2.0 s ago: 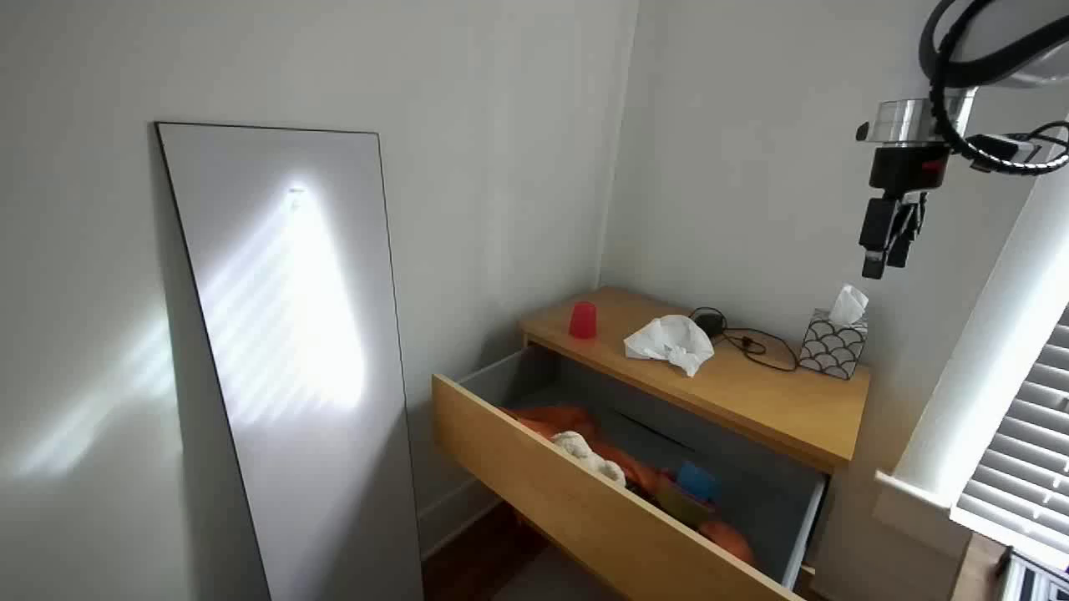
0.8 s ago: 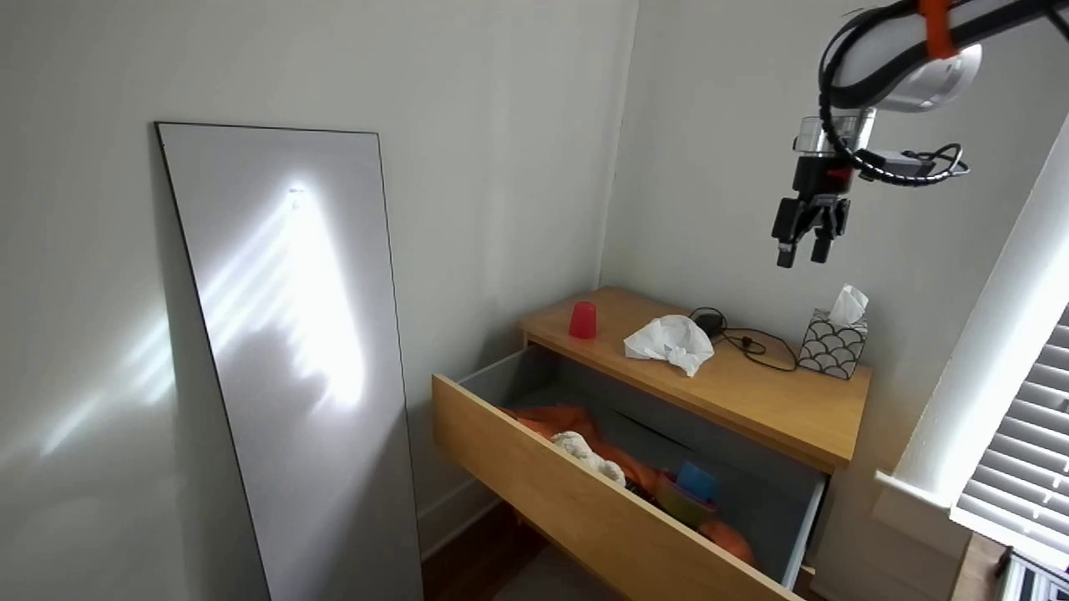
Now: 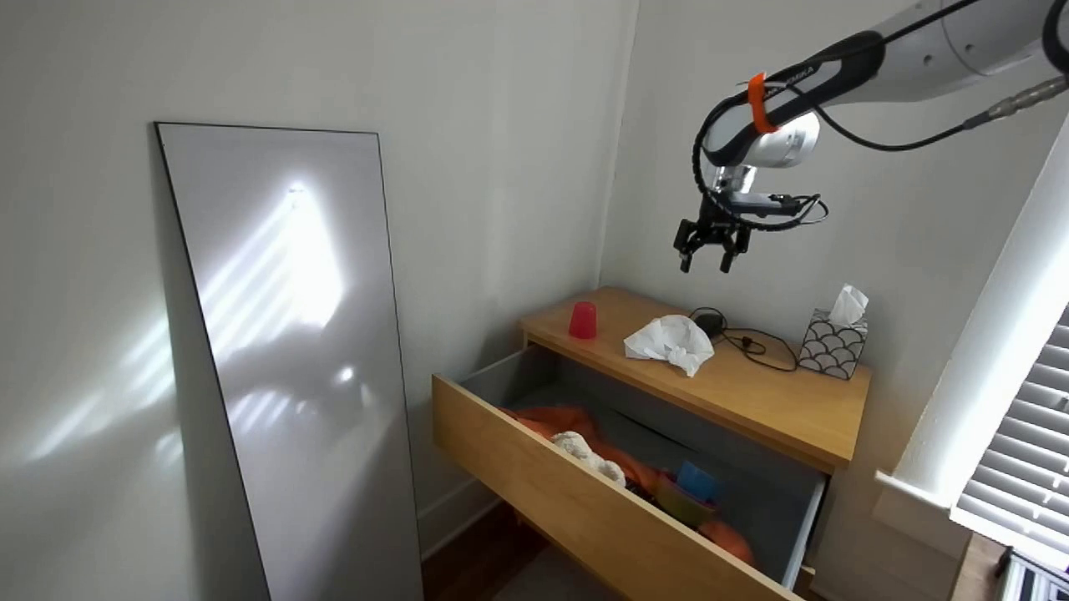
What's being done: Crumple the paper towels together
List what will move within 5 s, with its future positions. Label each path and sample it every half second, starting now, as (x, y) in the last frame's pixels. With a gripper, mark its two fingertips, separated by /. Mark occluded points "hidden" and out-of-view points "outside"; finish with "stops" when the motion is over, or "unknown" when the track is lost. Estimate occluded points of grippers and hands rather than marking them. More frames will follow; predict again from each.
gripper: (724, 271)/(687, 272) (719, 274)/(683, 275) (700, 291)/(666, 293) (680, 314)/(647, 315) (676, 332)/(644, 332) (673, 340)/(643, 339) (665, 345)/(653, 345) (666, 326)/(665, 326) (678, 314)/(677, 314) (668, 334)/(668, 334) (674, 353)/(668, 352)

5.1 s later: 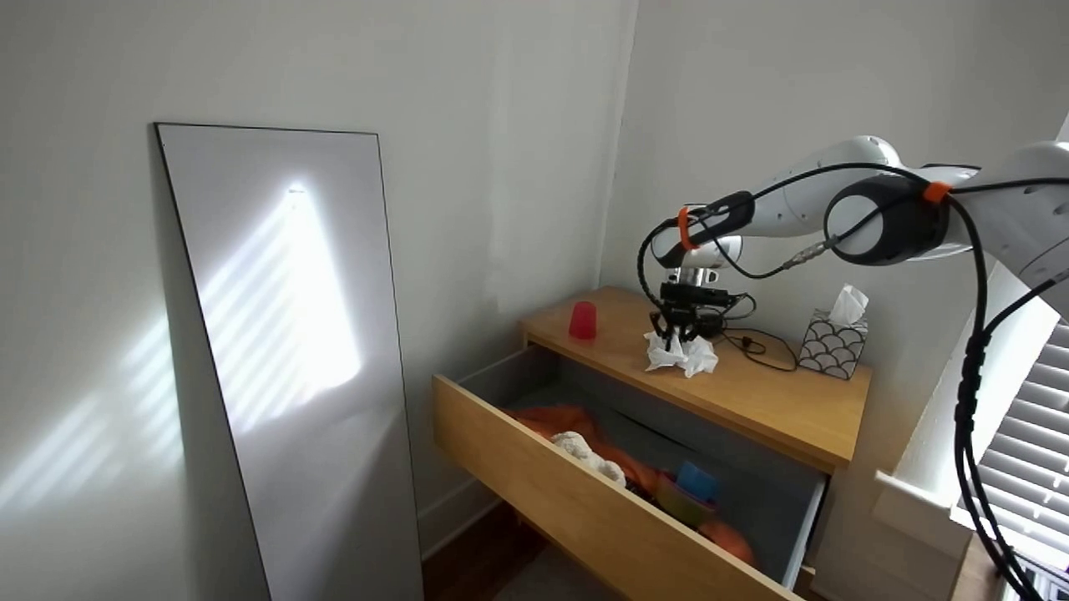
white paper towels: (680, 351) (685, 351) (690, 353) (696, 356) (688, 357) (683, 348) (684, 340) (701, 358) (718, 376) (700, 365) (682, 354)
gripper: (677, 354)/(669, 353) (698, 349)/(670, 346) (711, 338)/(675, 338) (713, 356)/(679, 358) (704, 359)/(678, 361) (686, 350)/(679, 349) (689, 332)/(686, 331) (710, 342)/(708, 341) (723, 374)/(720, 373) (702, 367)/(699, 366) (683, 362)/(681, 361)

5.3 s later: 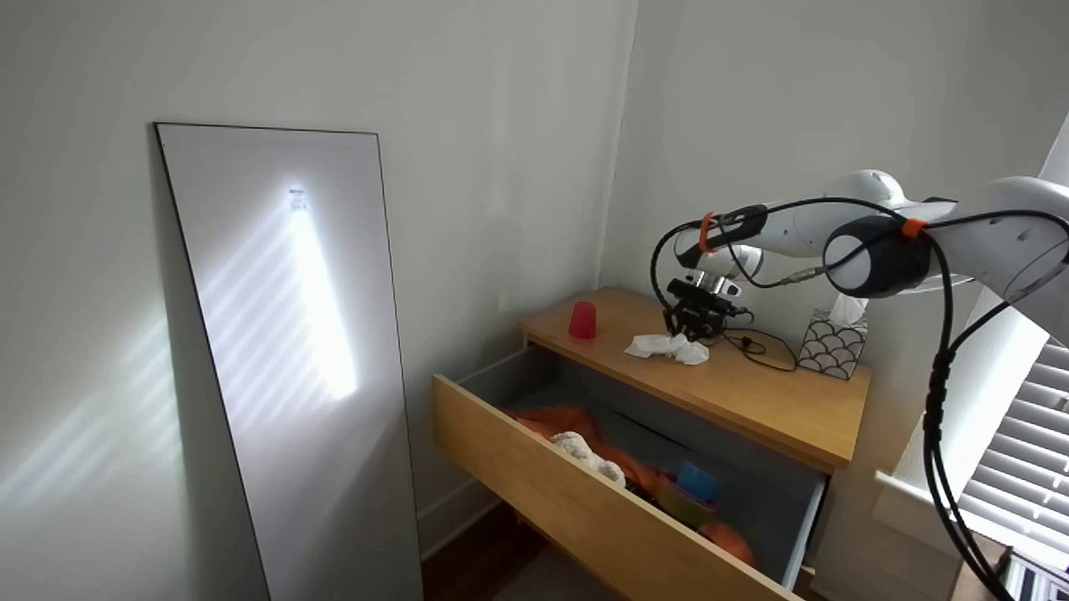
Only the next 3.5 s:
gripper: (677, 352)/(675, 351) (678, 348)/(675, 347) (676, 349)/(672, 348) (674, 351)/(668, 350) (690, 351)/(665, 347) (703, 336)/(669, 329) (711, 322)/(676, 314) (722, 282)/(688, 276)

